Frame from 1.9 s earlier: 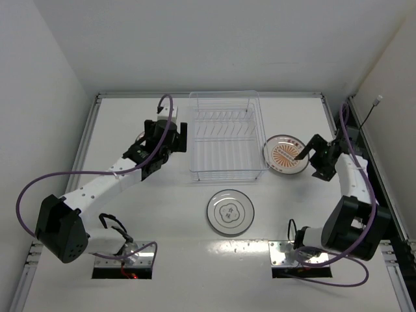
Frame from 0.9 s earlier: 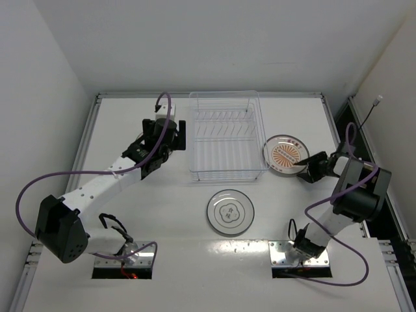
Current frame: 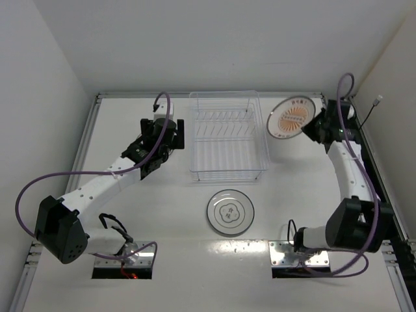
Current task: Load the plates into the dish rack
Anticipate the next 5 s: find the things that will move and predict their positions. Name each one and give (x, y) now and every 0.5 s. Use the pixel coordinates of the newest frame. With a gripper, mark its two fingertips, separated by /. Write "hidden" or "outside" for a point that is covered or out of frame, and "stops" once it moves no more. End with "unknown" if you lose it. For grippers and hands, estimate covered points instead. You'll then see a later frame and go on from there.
orange sunburst plate: (291, 118) (265, 102) (258, 108) (252, 112) (250, 115) stops
green-rimmed plate: (155, 145) (155, 145) (155, 145) (155, 145) (155, 145) (155, 145) (155, 145) (159, 143) (160, 141) (159, 121) (176, 117)
robot's left gripper: (156, 134)/(177, 134) (154, 134)/(175, 134) (153, 135)/(175, 135) (150, 136)/(175, 135) (137, 141)/(159, 136) (115, 153)/(132, 140) (124, 163)/(136, 147) (145, 153)/(148, 144) (149, 151)/(149, 151) (148, 131)/(148, 131) (167, 132)/(167, 132)
robot's right gripper: (302, 128)/(302, 128) (280, 114)/(280, 114) (272, 108)/(272, 108) (262, 109)/(263, 109) (259, 115)/(261, 115) (246, 112)/(261, 111) (233, 129)/(250, 125) (237, 128)/(255, 122) (240, 130)/(258, 124) (237, 134)/(254, 128) (226, 133)/(242, 128)

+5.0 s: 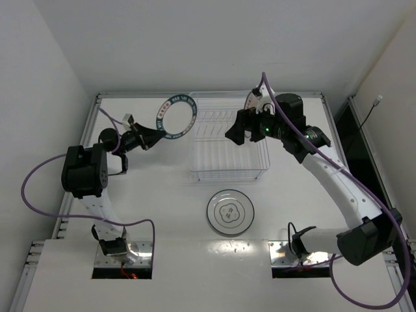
green-rimmed plate: (177, 117) (197, 123) (206, 125) (249, 91) (248, 112) (244, 115) stops
robot's left gripper: (165, 132)/(165, 132) (181, 134)/(181, 134) (188, 135)/(188, 134) (179, 135)/(186, 130) (173, 135)/(181, 131) (173, 137)/(181, 132) (157, 137)/(168, 133) (135, 127)/(147, 121) (135, 131)/(148, 125) stops
robot's right gripper: (227, 134)/(243, 128) (213, 132)/(224, 133) (214, 129)/(214, 129) (254, 95)/(255, 95) (252, 112)/(253, 112) (249, 116)/(250, 116) (250, 121)/(262, 121) (261, 202)/(272, 206) (251, 210)/(259, 217) (248, 213)/(248, 214) (249, 211)/(249, 211)

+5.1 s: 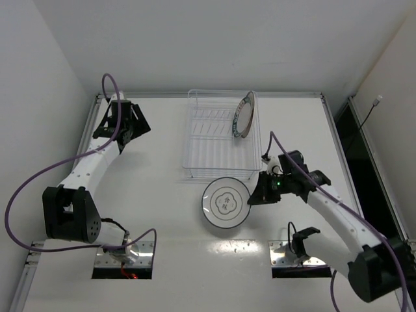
white plate with black line pattern: (226, 203) (233, 149) (238, 105) (236, 98) (234, 99) (235, 102) (240, 100) (238, 101) (235, 110) (232, 116) (233, 116)
robot's right gripper: (248, 203)/(248, 203) (253, 163)/(253, 163) (254, 102)/(254, 102) (248, 98)/(248, 98) (244, 97)/(244, 97) (245, 100)/(245, 100) (250, 96)/(250, 96) (248, 97)/(248, 97) (239, 108)/(239, 108) (231, 117)/(245, 116) (244, 147)/(268, 144)

